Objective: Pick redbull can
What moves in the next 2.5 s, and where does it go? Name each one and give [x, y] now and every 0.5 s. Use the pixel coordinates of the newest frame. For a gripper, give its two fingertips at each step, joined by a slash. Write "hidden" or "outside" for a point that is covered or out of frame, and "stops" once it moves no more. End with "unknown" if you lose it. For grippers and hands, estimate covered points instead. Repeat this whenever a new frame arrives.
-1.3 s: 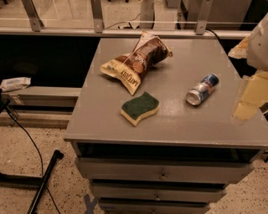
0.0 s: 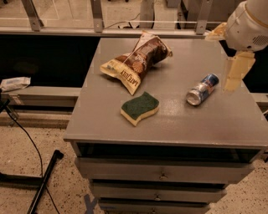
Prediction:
robot gripper: [206, 38]/[229, 92] [202, 38]/[230, 89] [198, 42]/[229, 90] [193, 52]/[230, 93] [190, 67]/[232, 102] [193, 81]/[216, 100]

